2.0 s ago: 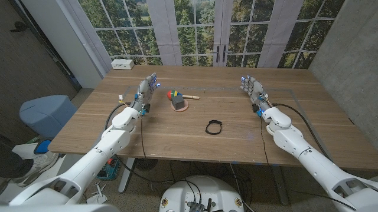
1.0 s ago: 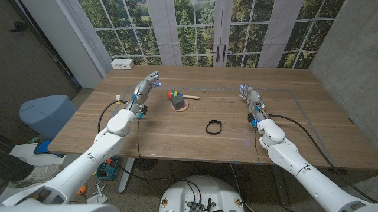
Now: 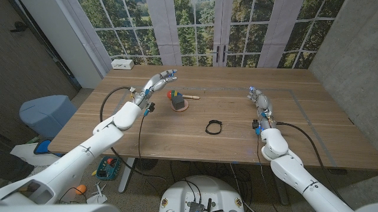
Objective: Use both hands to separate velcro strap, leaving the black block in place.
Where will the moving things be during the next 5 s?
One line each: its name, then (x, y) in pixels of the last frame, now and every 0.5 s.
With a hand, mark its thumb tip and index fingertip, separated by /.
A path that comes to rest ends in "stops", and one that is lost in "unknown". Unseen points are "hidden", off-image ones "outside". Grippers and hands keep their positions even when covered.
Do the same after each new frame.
left robot hand: (176, 78)/(176, 71) (185, 82)/(187, 73) (190, 88)/(193, 77) (196, 93)/(199, 82) (198, 100)/(204, 89) (199, 106)/(206, 97) (199, 111)/(208, 103) (200, 116)/(209, 109) (201, 121)/(211, 114) (201, 127)/(210, 118) (198, 128)/(211, 120)
right robot hand: (249, 97)/(251, 89) (253, 98)/(256, 90) (256, 100)/(259, 92) (259, 101)/(262, 93) (260, 103)/(263, 95) (261, 106)/(265, 97) (262, 108)/(266, 100) (264, 111)/(267, 103) (265, 113)/(268, 106) (263, 114)/(267, 107) (263, 116)/(266, 109)

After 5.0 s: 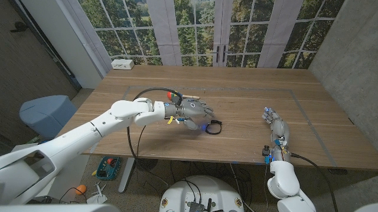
black velcro strap: (214, 127) (214, 127) (214, 127) (214, 127) (215, 127) (216, 126) (217, 123) (218, 117) (221, 106) (221, 99) (215, 105)
left robot hand: (198, 128)/(211, 120) (202, 129)/(210, 124) (204, 129)/(211, 126) (205, 128)/(213, 127) (207, 128)/(213, 128) (209, 126)/(213, 126) (210, 122)/(213, 123) (211, 117)/(213, 116) (215, 106)/(217, 105) (216, 98)/(218, 96) (215, 93)/(218, 92)
right robot hand: (263, 116)/(266, 109) (264, 117)/(267, 110) (265, 118)/(268, 111) (265, 118)/(269, 111) (266, 117)/(270, 110) (267, 116)/(270, 109) (267, 115)/(270, 108) (266, 114)/(269, 107) (265, 113)/(268, 106) (264, 112)/(267, 105) (263, 109)/(264, 102)

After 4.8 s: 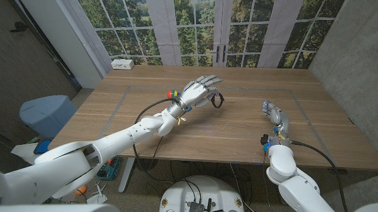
black velcro strap: (217, 100) (211, 111) (211, 111) (211, 111) (211, 111) (211, 111) (211, 111) (211, 111) (212, 111) (212, 111) (213, 107)
left robot hand: (214, 94)/(217, 93) (216, 91)/(220, 91) (214, 90)/(213, 87) (210, 98)/(210, 94) (205, 106)/(208, 101) (201, 113)/(206, 107) (202, 113)/(207, 108) (203, 114)/(208, 109) (204, 114)/(209, 110) (205, 113)/(209, 111) (207, 108)/(209, 107)
right robot hand: (263, 110)/(266, 103) (262, 107)/(262, 100) (259, 104)/(259, 97) stops

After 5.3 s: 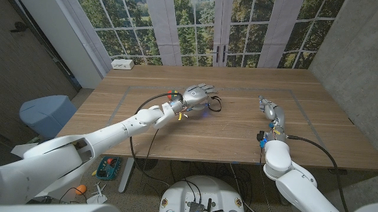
black velcro strap: (215, 104) (217, 94) (219, 87) (221, 83) (223, 78) (223, 75) (229, 77) (231, 81) (233, 85) stops
left robot hand: (208, 104)/(210, 102) (210, 96)/(212, 94) (212, 90)/(213, 88) (215, 86)/(215, 84) (217, 83)/(217, 80) (217, 82)/(219, 78) (225, 85)/(226, 81) (226, 87)/(227, 84) stops
right robot hand: (260, 104)/(260, 97) (260, 103)/(260, 96) (259, 102)/(259, 95) (258, 101)/(258, 93) (257, 99)/(258, 91) (256, 100)/(258, 92) (253, 100)/(257, 94) (253, 100)/(256, 93) (252, 100)/(255, 93) (256, 98)/(256, 91) (258, 96)/(256, 89)

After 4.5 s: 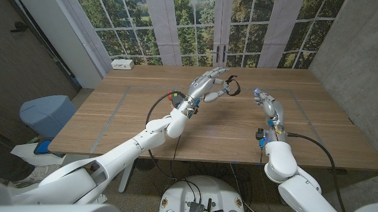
black velcro strap: (233, 86) (233, 86) (233, 86) (234, 86) (236, 88) (238, 89) (239, 90) (240, 89) (241, 88) stops
left robot hand: (227, 90)/(227, 87) (227, 89)/(227, 87) (227, 89)/(227, 86) (227, 89)/(228, 86) (230, 90)/(229, 85) stops
right robot hand: (256, 98)/(256, 91) (258, 96)/(256, 89) (259, 94)/(256, 88) (259, 91)/(255, 86) (253, 90)/(253, 86) (247, 89)/(254, 87) (242, 89)/(251, 87) (241, 91)/(250, 87) (243, 90)/(250, 87) (244, 89)/(249, 87) (246, 88)/(250, 87)

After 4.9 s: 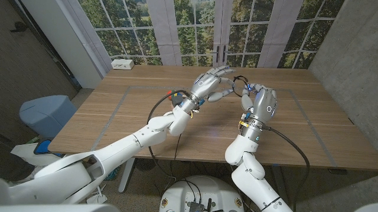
left robot hand: (233, 91)/(233, 84) (232, 88)/(230, 83) (231, 86)/(227, 82) (230, 84)/(224, 81) (234, 88)/(228, 84) (236, 88)/(230, 84) (235, 86)/(230, 84) (233, 85)/(229, 84) (230, 84)/(226, 82) (228, 82)/(224, 81) (227, 81)/(223, 79)
right robot hand: (246, 88)/(249, 87) (248, 89)/(251, 87) (250, 89)/(253, 88) (252, 89)/(255, 88) (250, 90)/(252, 88) (246, 89)/(249, 88) (246, 89)/(249, 87) (248, 88)/(251, 87) (256, 89)/(259, 88) (259, 90)/(262, 90) (259, 90)/(263, 89)

